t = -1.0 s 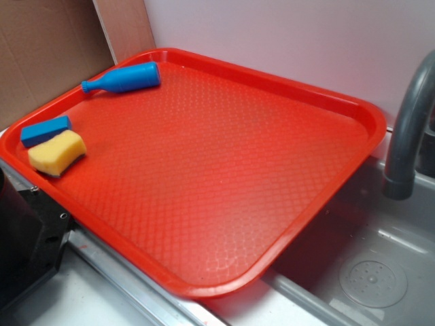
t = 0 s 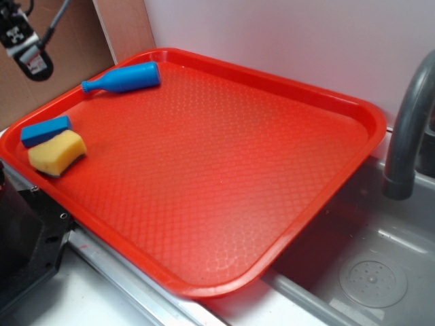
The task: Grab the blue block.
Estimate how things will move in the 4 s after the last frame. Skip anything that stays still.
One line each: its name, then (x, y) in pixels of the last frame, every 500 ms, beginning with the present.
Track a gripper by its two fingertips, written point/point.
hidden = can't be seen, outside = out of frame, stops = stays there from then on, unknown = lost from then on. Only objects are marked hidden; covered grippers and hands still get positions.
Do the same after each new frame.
blue rectangular block: (46, 132) (46, 132) (46, 132) (45, 136) (43, 143) (55, 78) (68, 23) (87, 19) (110, 50)
yellow sponge: (58, 154) (58, 154) (58, 154) (60, 157) (61, 160) (68, 164) stops
robot's right gripper: (43, 54)/(55, 72) (33, 68)/(44, 90) (36, 100)/(46, 127) (55, 125)/(62, 147) (54, 131)/(60, 151) (67, 58)/(86, 69) outside (112, 7)/(147, 9) (117, 39)/(152, 44)

